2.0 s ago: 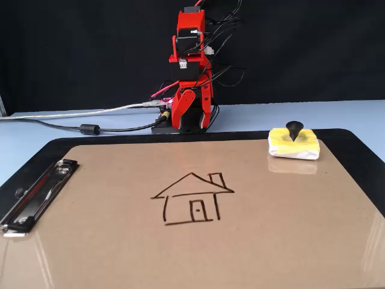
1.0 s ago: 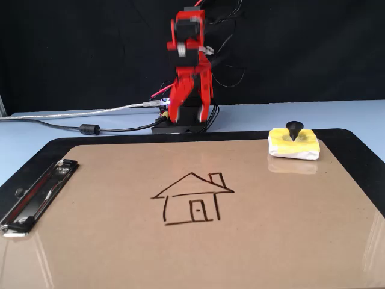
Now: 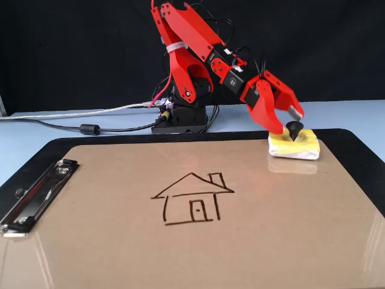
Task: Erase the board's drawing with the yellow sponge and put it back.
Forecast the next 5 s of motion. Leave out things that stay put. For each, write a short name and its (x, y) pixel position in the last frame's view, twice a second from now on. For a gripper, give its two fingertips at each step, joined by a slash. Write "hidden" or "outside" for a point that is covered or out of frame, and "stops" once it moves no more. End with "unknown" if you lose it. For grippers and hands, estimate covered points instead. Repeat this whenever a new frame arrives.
yellow sponge with black knob: (294, 143) (294, 143) (296, 142) (237, 132) (183, 153) (161, 189) (152, 196) (170, 178) (181, 199) (183, 216) (187, 208)
red robot gripper: (281, 133)/(301, 118) (285, 143)/(305, 128) (293, 142)/(306, 130) (229, 130)/(247, 125) (171, 148)/(192, 148) (145, 181)/(168, 183) (135, 187)/(159, 190) (156, 170)/(177, 172) (166, 193)/(190, 194) (167, 210)/(193, 210) (172, 202)/(198, 202)

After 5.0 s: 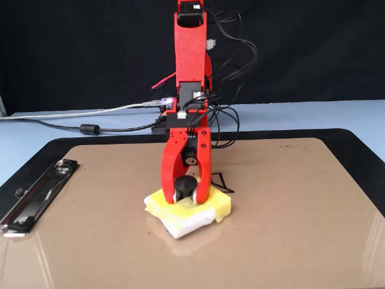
yellow sponge with black knob: (187, 208) (199, 158) (206, 194) (217, 171) (226, 183) (219, 167) (210, 184) (206, 215) (202, 210) (185, 200) (176, 192)
red robot gripper: (172, 202)/(198, 202) (188, 155)/(209, 154) (192, 188)/(218, 187) (206, 168)/(228, 166) (215, 179)/(239, 176) (207, 163)/(230, 160) (197, 180)/(220, 178) (190, 209)/(218, 208) (187, 204)/(214, 203) (170, 192)/(196, 193) (161, 185)/(185, 185)

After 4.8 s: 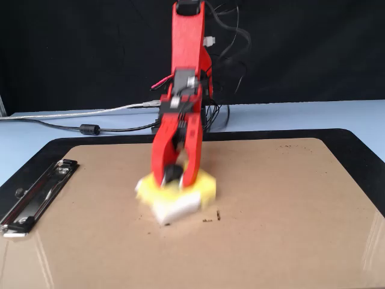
yellow sponge with black knob: (176, 194) (177, 189) (204, 247) (213, 182) (225, 196) (230, 216) (275, 150) (306, 128) (312, 145) (312, 149) (312, 149)
red robot gripper: (161, 185)/(185, 186) (162, 184)/(186, 184) (186, 241)/(218, 240) (201, 178)/(226, 176) (213, 191)/(238, 188) (216, 212)/(244, 209) (268, 152)/(290, 144) (305, 132)/(321, 121) (303, 137)/(322, 124) (241, 123)/(265, 116) (181, 109)/(209, 110)

